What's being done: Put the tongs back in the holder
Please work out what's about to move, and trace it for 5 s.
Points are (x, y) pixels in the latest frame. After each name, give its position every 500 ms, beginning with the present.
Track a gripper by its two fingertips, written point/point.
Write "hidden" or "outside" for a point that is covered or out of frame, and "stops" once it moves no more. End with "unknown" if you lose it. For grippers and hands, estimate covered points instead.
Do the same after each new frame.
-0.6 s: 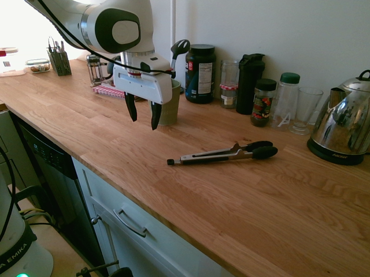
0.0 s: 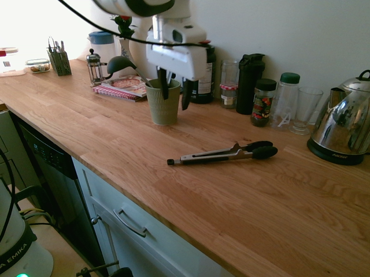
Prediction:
black and silver tongs: (224, 154) (224, 154) (224, 154) (224, 154) (224, 154) (225, 155) (227, 133) (217, 70) (196, 42) (176, 56) (166, 69)
gripper: (185, 107)/(168, 98) (229, 127)/(217, 112) (240, 149)/(230, 133) (242, 149)/(231, 133) (241, 152)/(234, 143) (241, 152)/(240, 150) (241, 145)/(241, 144) (220, 62)/(220, 62) (185, 4)/(185, 4) (167, 32)/(167, 32) (163, 58)/(163, 58)

